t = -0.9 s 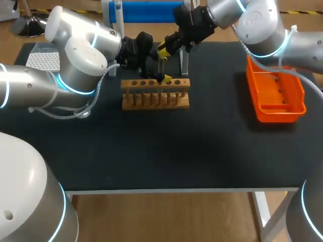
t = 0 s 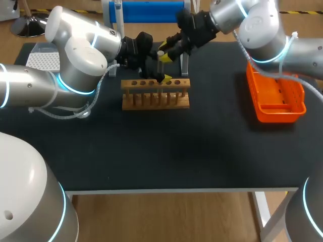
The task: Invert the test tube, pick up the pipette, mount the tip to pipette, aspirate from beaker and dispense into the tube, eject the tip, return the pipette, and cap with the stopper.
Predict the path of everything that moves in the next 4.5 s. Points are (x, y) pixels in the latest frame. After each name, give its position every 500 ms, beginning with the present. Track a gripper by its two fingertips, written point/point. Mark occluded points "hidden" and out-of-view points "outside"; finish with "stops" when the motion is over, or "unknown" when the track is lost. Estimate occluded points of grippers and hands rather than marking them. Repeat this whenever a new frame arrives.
robot's right gripper: (159, 60)/(159, 51) (167, 57)/(166, 41) (166, 48)/(166, 43) (161, 47)/(161, 47) (158, 50)/(158, 50) (157, 52)/(157, 52) (157, 53)/(157, 53) (159, 46)/(158, 44) (177, 51)/(174, 35) (196, 64)/(194, 46)

